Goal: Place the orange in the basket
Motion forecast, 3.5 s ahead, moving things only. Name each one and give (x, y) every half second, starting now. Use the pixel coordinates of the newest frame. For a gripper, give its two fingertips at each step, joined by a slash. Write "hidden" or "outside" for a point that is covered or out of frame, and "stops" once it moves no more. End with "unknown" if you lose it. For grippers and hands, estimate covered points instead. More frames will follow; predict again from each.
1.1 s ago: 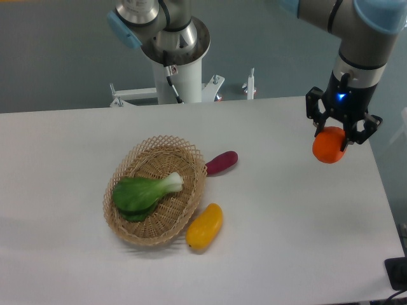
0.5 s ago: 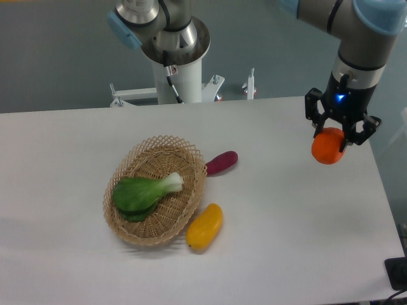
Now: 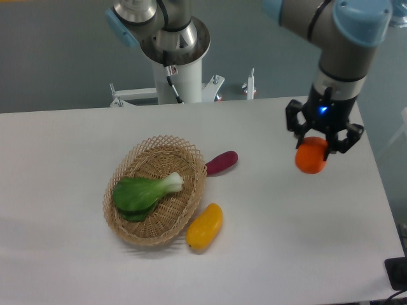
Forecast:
orange: (312, 156) (240, 176) (162, 197) (142, 210) (142, 219) (143, 221) (144, 223) (145, 224)
gripper: (324, 155)/(304, 147) (252, 174)/(232, 170) (170, 196)/(151, 193) (151, 208)/(133, 204) (152, 215)/(135, 212) (154, 217)/(135, 213) (164, 219)/(129, 211) (183, 219)/(146, 213)

